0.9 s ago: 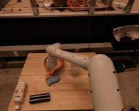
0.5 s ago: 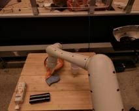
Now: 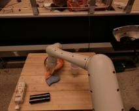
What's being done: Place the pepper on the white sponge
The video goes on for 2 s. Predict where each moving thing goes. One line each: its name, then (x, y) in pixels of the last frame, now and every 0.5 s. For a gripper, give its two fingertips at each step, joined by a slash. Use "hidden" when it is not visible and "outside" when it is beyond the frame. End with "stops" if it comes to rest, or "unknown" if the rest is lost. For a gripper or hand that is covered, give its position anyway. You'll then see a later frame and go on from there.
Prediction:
orange pepper: (48, 74) (48, 74) (48, 75) (47, 77) (47, 78)
robot's right gripper: (49, 73)/(49, 73) (49, 74)/(48, 73) (48, 75)/(48, 74) (51, 78)/(46, 74) (54, 82)/(43, 73)

